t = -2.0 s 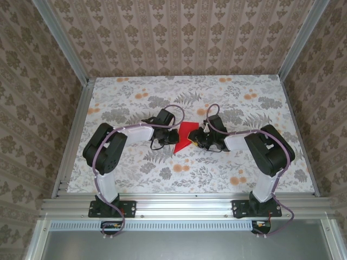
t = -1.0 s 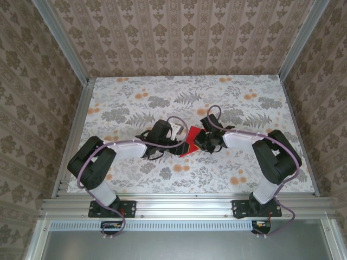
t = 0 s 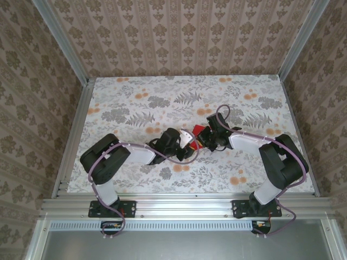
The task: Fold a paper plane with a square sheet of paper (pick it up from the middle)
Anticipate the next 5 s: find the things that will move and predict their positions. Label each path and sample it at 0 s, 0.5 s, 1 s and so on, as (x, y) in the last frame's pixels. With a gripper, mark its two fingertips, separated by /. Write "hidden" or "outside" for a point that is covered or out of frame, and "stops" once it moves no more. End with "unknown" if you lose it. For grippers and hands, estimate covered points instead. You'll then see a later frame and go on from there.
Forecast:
robot's left gripper: (189, 145)/(193, 149) (189, 146)/(191, 148) (187, 145)/(188, 146) (187, 145)/(188, 145) (187, 144)/(187, 144) (187, 144)/(187, 144) (186, 143)/(189, 143) (183, 139)/(186, 139) (187, 141)/(189, 141) (187, 144)/(188, 144) (186, 145)/(187, 145)
robot's right gripper: (198, 141)/(198, 141) (196, 138)/(200, 143) (200, 134)/(207, 139) (194, 138)/(199, 141) (193, 136)/(198, 139) (192, 136)/(198, 139) (193, 137)/(199, 140) stops

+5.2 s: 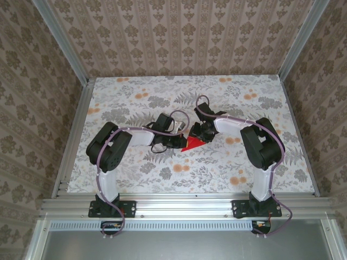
robot's left gripper: (187, 145)/(187, 145) (186, 146)/(187, 146) (183, 141)/(183, 141) (183, 140)/(184, 140) (187, 145)/(187, 145) (187, 148)/(187, 148) (186, 148)/(186, 148) (184, 150)/(184, 150) (178, 152)/(179, 152) (186, 145)/(186, 145) (187, 144)/(187, 144)

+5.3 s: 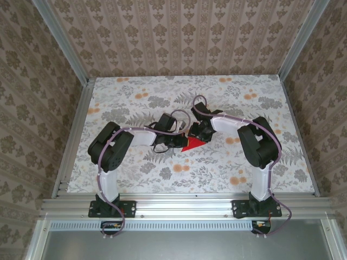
robot's right gripper: (193, 138)/(201, 142) (192, 136)/(201, 141) (193, 136)/(201, 139) (195, 137)/(202, 139) (196, 138)/(203, 140) (195, 138)/(203, 140) (195, 138)/(203, 140) (194, 136)/(202, 138) (197, 129)/(199, 130) (192, 139)/(192, 139) (194, 139)/(194, 139)

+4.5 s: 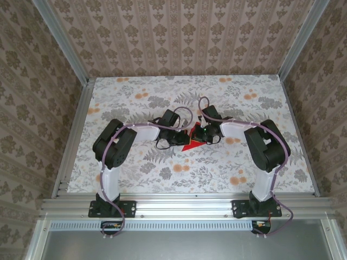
red folded paper: (198, 135) (199, 135) (200, 135) (200, 134) (200, 135) (200, 135) (199, 135) (198, 135) (194, 137) (190, 139) (190, 139)
robot's left gripper: (189, 144)/(189, 144) (189, 144)/(189, 144) (190, 143)/(190, 143) (190, 144)/(190, 144) (190, 144)/(190, 144) (190, 144)/(190, 144) (193, 140)/(194, 140) (190, 146)/(191, 146) (184, 149)/(184, 149) (185, 141)/(186, 140) (181, 147)/(181, 147)
robot's right gripper: (192, 139)/(192, 139) (194, 139)/(194, 139) (203, 131)/(203, 131) (213, 120)/(214, 120) (203, 124)/(204, 124) (200, 133)/(201, 134) (200, 133)/(200, 134) (199, 132)/(200, 133) (199, 133)/(200, 133) (189, 137)/(190, 137) (187, 136)/(188, 137)

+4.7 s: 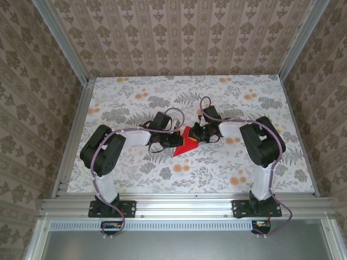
red folded paper: (188, 140) (192, 138) (195, 136) (196, 135) (196, 135) (194, 136) (194, 135) (195, 133) (197, 132) hidden hidden
robot's left gripper: (183, 144)/(183, 144) (181, 147)/(181, 147) (182, 147)/(182, 147) (182, 147)/(182, 147) (181, 148)/(183, 148) (177, 134)/(183, 133) (176, 137)/(182, 136) (176, 138)/(182, 137) (162, 133)/(173, 130) (130, 123)/(145, 117) (115, 126)/(131, 117)
robot's right gripper: (188, 137)/(190, 137) (184, 139)/(186, 140) (193, 134)/(194, 135) (207, 125)/(208, 126) (210, 121)/(214, 124) (196, 129)/(202, 133) (195, 129)/(200, 133) (190, 128)/(193, 131) (192, 129)/(192, 130) (192, 117)/(192, 117) (192, 126)/(192, 126)

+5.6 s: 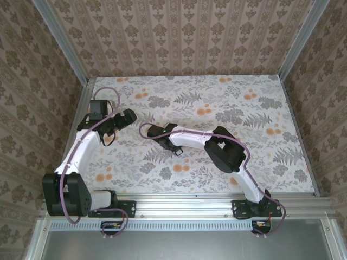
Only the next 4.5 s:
robot's left gripper: (118, 126)/(133, 117) (120, 126)/(135, 117) (121, 127)/(136, 118) (126, 133)/(141, 124) (131, 135)/(146, 127) (132, 135)/(146, 128) (133, 136)/(148, 128) (138, 141)/(152, 134) (158, 155)/(167, 150) (168, 156)/(172, 153)
robot's right gripper: (181, 142)/(184, 139) (168, 150)/(175, 146) (166, 148)/(177, 142) (182, 145)/(190, 141) (186, 150)/(194, 146) (186, 151)/(194, 147) (189, 155)/(193, 153) (189, 154)/(192, 153) (183, 154)/(187, 154) (183, 154)/(187, 154)

